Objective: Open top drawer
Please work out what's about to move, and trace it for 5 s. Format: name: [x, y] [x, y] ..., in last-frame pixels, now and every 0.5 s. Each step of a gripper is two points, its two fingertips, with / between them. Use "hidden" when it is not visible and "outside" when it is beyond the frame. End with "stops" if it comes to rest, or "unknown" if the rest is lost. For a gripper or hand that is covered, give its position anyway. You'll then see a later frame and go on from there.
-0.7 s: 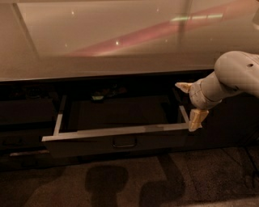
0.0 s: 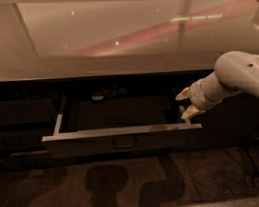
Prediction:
robot gripper with yellow fingers: [176, 99]/[182, 118] [178, 105]/[181, 112] [178, 108]/[180, 111] [164, 113]/[166, 116] [151, 121]/[154, 125] [152, 122]/[156, 126] [154, 122]/[157, 126] [156, 122]/[158, 125] [157, 122]/[159, 125] [158, 124]/[160, 128] [159, 126]/[161, 130]

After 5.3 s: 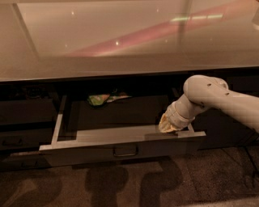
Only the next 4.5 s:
grey drawer with black handle: [123, 122] [123, 128] [124, 133] [124, 138] [125, 142] [126, 151] [126, 156] stops
green chip bag: [108, 95] [108, 101] [108, 106] [108, 111] [108, 114] [108, 125] [108, 131] [108, 133] stops
robot gripper with yellow fingers: [159, 128]/[161, 132] [158, 124]/[168, 142] [156, 121]/[174, 153] [155, 119]/[178, 162] [161, 133]/[179, 173] [164, 143]/[186, 191] [167, 151]/[190, 201] [169, 154]/[191, 205] [169, 150]/[191, 202] [168, 146]/[191, 199]

